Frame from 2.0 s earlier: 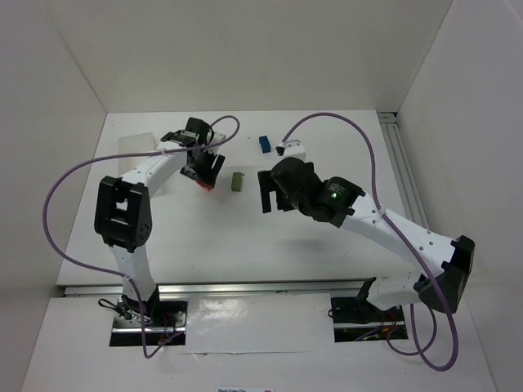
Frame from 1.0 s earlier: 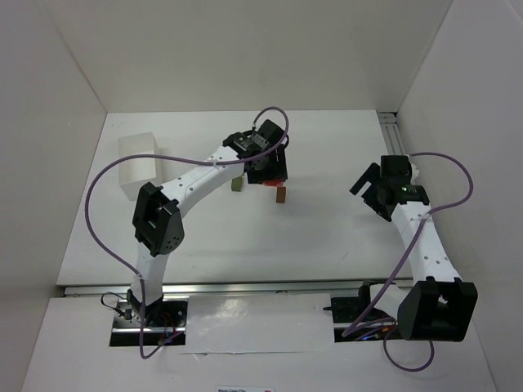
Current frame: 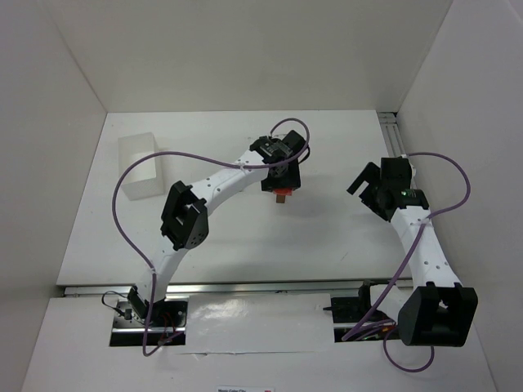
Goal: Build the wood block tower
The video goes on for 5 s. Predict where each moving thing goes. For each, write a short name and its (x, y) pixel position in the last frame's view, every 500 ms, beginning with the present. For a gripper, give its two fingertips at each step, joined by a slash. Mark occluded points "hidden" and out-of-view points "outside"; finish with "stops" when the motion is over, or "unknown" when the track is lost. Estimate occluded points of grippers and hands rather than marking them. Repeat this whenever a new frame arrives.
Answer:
robot's right gripper: (351, 191)/(373, 208) (350, 192)/(372, 209) (348, 192)/(370, 209) (345, 192)/(367, 209) (344, 193)/(367, 209) (344, 192)/(367, 209) (343, 192)/(366, 208) (342, 193)/(364, 209) stops

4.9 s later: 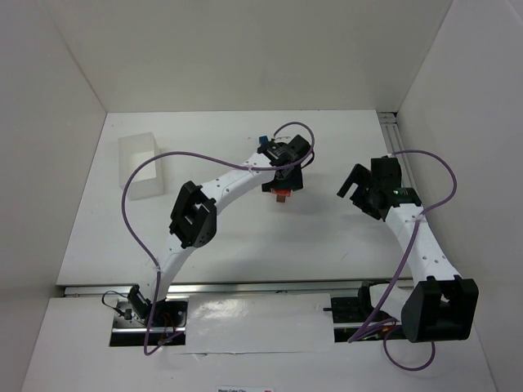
robot's left gripper: (271, 191)/(293, 189) (269, 192)/(294, 190) (268, 184)/(294, 183) (209, 150)/(237, 141) (181, 173)/(207, 161) (176, 170)/(202, 158) (176, 170)/(201, 158) stops
robot's right gripper: (340, 194)/(363, 209) (339, 194)/(362, 209) (326, 202)/(350, 214) (291, 224)/(294, 224) (283, 202)/(285, 202) (281, 199)/(282, 199) (281, 196)/(282, 196) (280, 195)/(281, 196) (280, 194)/(281, 195) (276, 197)/(278, 197) (282, 181)/(295, 184)

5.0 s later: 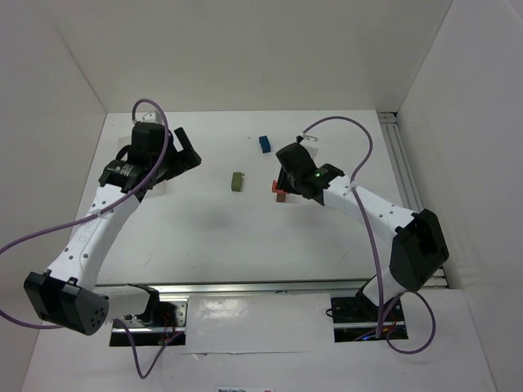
olive green arch block: (237, 181) (237, 181) (237, 181) (237, 181) (237, 181) (237, 181) (237, 181) (237, 181) (237, 181) (232, 190) (230, 194)
robot's left gripper: (173, 169)/(199, 157) (171, 171)/(197, 158) (151, 175)/(176, 160) (153, 177)/(177, 162) stops
robot's right gripper: (282, 182)/(293, 184) (285, 179)/(304, 183) (225, 166)/(249, 163) (225, 164)/(248, 159) (220, 165)/(242, 161) (223, 181)/(245, 175) (219, 180)/(241, 173) (214, 169)/(236, 162) (218, 180)/(239, 173) (218, 196)/(238, 185) (222, 204)/(242, 191)

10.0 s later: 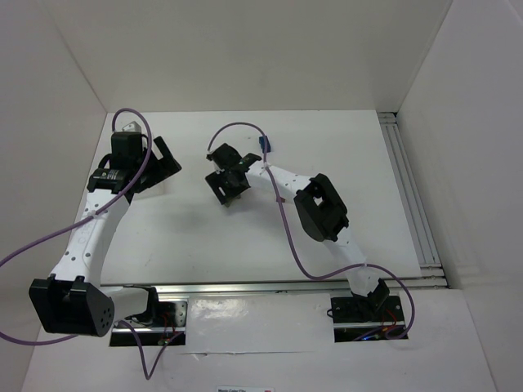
olive green arch block: (231, 198) (234, 197) (234, 197) (235, 192) (235, 168) hidden (288, 175) (287, 176) (284, 174) stops
robot's right gripper: (222, 202)/(238, 192) (225, 202)/(242, 192) (226, 201)/(243, 190) (228, 200)/(242, 191) (229, 162)/(248, 158) (282, 149)/(303, 152) (281, 172)/(300, 176) (279, 174)/(298, 177) (275, 173)/(294, 176) stops

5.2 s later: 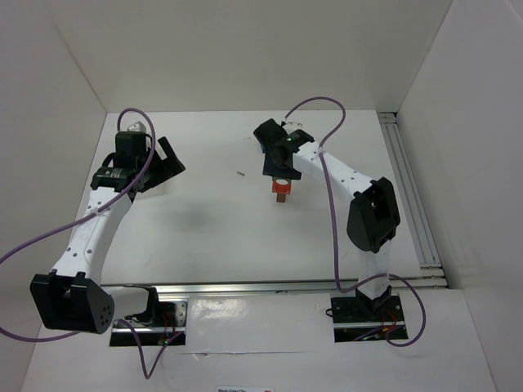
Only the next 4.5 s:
robot's right gripper: (274, 174)/(293, 177) (274, 176)/(293, 179) (273, 179)/(292, 181) (273, 179)/(292, 182) (273, 180)/(292, 182) (273, 181)/(292, 183) (274, 181)/(292, 183) (272, 180)/(294, 183) (271, 180)/(297, 182) (259, 155)/(285, 151)

